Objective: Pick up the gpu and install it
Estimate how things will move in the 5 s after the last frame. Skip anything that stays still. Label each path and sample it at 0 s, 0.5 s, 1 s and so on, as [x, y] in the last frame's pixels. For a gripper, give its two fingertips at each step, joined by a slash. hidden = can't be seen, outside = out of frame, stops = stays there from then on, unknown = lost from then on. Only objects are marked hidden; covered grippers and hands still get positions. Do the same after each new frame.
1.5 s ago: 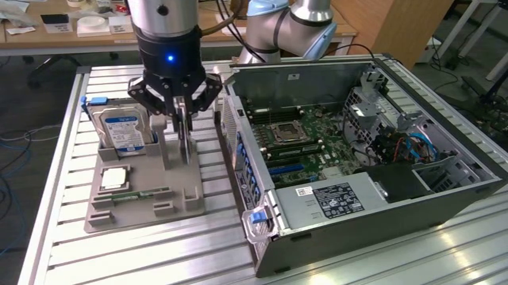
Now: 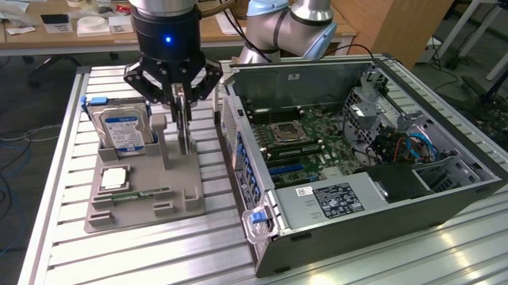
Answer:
graphics card: [183, 121] [182, 119] [182, 117] [182, 116] [182, 116] [181, 114] [181, 111] [180, 106] [179, 101] [179, 96] [179, 94]
gripper: [187, 118]/[177, 119] [187, 116]/[176, 117] [187, 114]/[176, 115] [187, 113]/[176, 114] [187, 113]/[176, 114] [187, 112]/[176, 113] [186, 110]/[175, 110] [186, 105]/[175, 106] [185, 100]/[174, 101] [185, 96]/[173, 96] [185, 94]/[173, 95]

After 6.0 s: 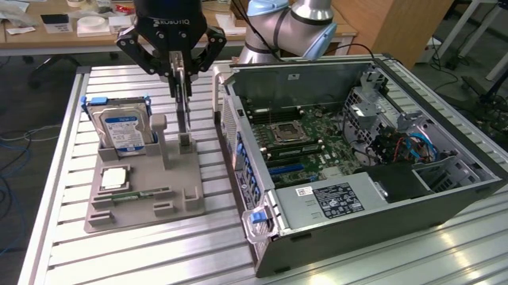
graphics card: [180, 93] [185, 92] [192, 91] [204, 90] [216, 88] [226, 88] [236, 87] [246, 86] [257, 85] [267, 84] [276, 82]
gripper: [186, 94]/[175, 94] [190, 93]/[179, 94] [195, 91]/[183, 92] [201, 90]/[189, 91] [216, 88]/[205, 89] [233, 86]/[222, 87] [240, 86]/[229, 86] [248, 85]/[238, 85] [258, 84]/[248, 84] [269, 83]/[259, 84] [278, 82]/[269, 83]

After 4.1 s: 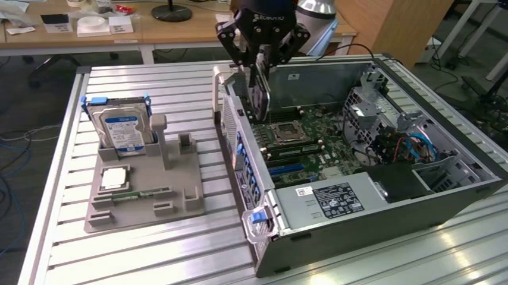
graphics card: [259, 85] [269, 83] [278, 82] [287, 81] [294, 80] [301, 79] [307, 78] [312, 77] [316, 76] [318, 75] [322, 75]
gripper: [260, 84]/[250, 84] [270, 83]/[261, 83] [280, 82]/[270, 83] [289, 82]/[279, 82] [297, 81]/[288, 81] [305, 80]/[296, 80] [311, 80]/[302, 80] [316, 79]/[307, 79] [319, 79]/[311, 79] [322, 79]/[313, 79] [326, 78]/[318, 79]

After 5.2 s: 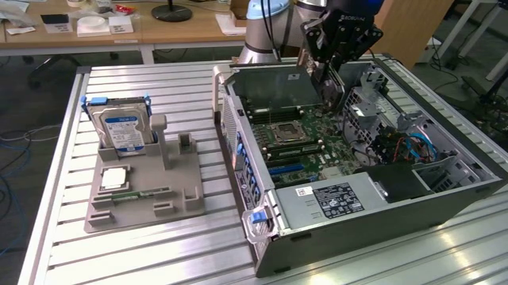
graphics card: [324, 74] [328, 74] [334, 73] [341, 72] [347, 71] [354, 70] [357, 70] [359, 69] [363, 68] [367, 68] [370, 67]
gripper: [328, 78]/[319, 78] [333, 78]/[324, 78] [339, 77]/[330, 78] [347, 77]/[338, 77] [354, 76]/[346, 76] [362, 75]/[354, 76] [364, 75]/[356, 75] [365, 75]/[357, 75] [371, 75]/[363, 75] [377, 74]/[369, 74] [378, 74]/[370, 74]

